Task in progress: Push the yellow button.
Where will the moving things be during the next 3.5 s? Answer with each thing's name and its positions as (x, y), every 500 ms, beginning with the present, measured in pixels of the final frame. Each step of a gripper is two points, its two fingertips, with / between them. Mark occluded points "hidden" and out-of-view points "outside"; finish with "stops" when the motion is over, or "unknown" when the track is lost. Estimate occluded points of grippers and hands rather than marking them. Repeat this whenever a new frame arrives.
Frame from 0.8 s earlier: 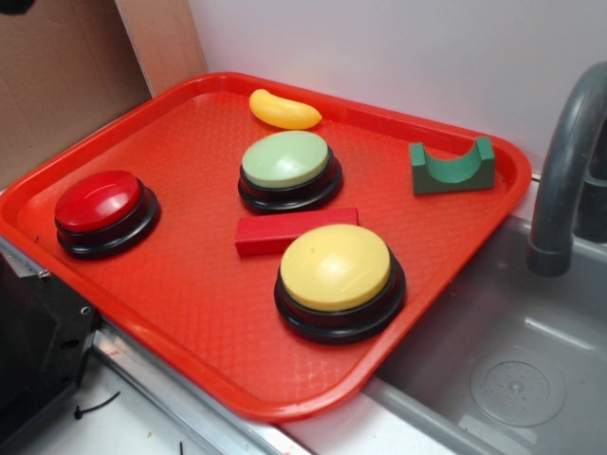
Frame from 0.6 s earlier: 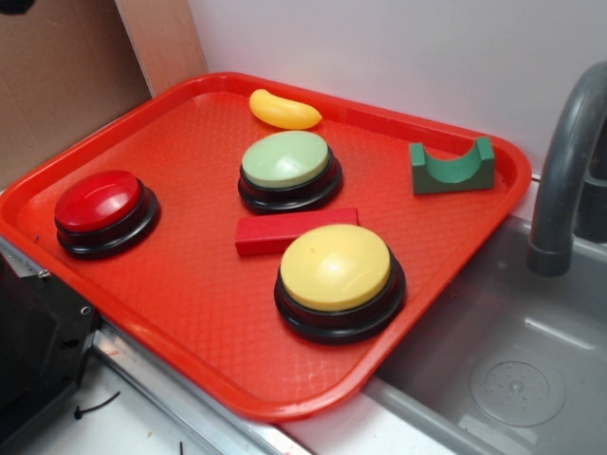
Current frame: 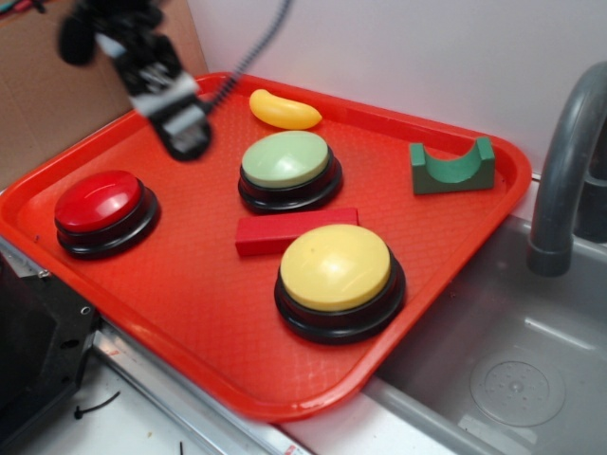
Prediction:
robot's right gripper: (170, 101)/(198, 147) (297, 193)/(303, 257) (335, 236)/(336, 298) (311, 208)/(315, 271) (294, 165)/(296, 230) (276, 142)/(280, 204) (260, 130)/(266, 189) (249, 117)/(255, 175)

